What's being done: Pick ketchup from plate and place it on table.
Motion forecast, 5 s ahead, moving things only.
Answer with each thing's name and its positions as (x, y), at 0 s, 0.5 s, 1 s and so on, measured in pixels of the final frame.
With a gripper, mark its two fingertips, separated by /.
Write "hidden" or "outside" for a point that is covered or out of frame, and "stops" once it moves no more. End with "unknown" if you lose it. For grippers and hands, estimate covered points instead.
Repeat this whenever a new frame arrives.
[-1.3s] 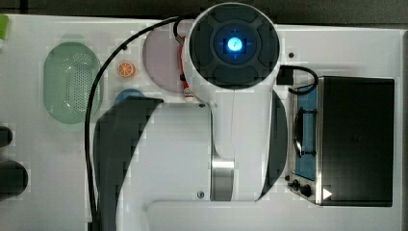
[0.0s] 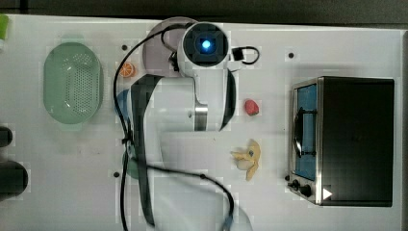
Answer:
red ketchup bottle: hidden hidden hidden hidden (190, 58) hidden hidden (208, 63) (212, 83) hidden hidden
gripper: (210, 82)/(183, 66) (206, 79)/(180, 71) (210, 73)/(185, 69) (209, 68)/(184, 64) (201, 66)/(182, 64) (204, 66)/(186, 64) (215, 65)/(193, 63) (226, 78)/(200, 74) (224, 127)/(203, 121) (228, 139)/(209, 132) (232, 133)/(206, 124)

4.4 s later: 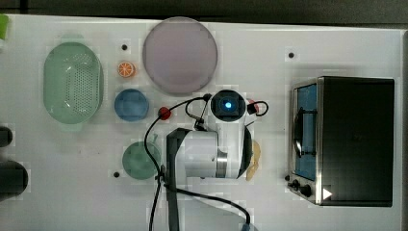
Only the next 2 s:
gripper: (228, 139)/(209, 133) (231, 135)/(206, 126) (232, 131)/(207, 114) (244, 125)/(216, 95) (249, 128)/(218, 94)

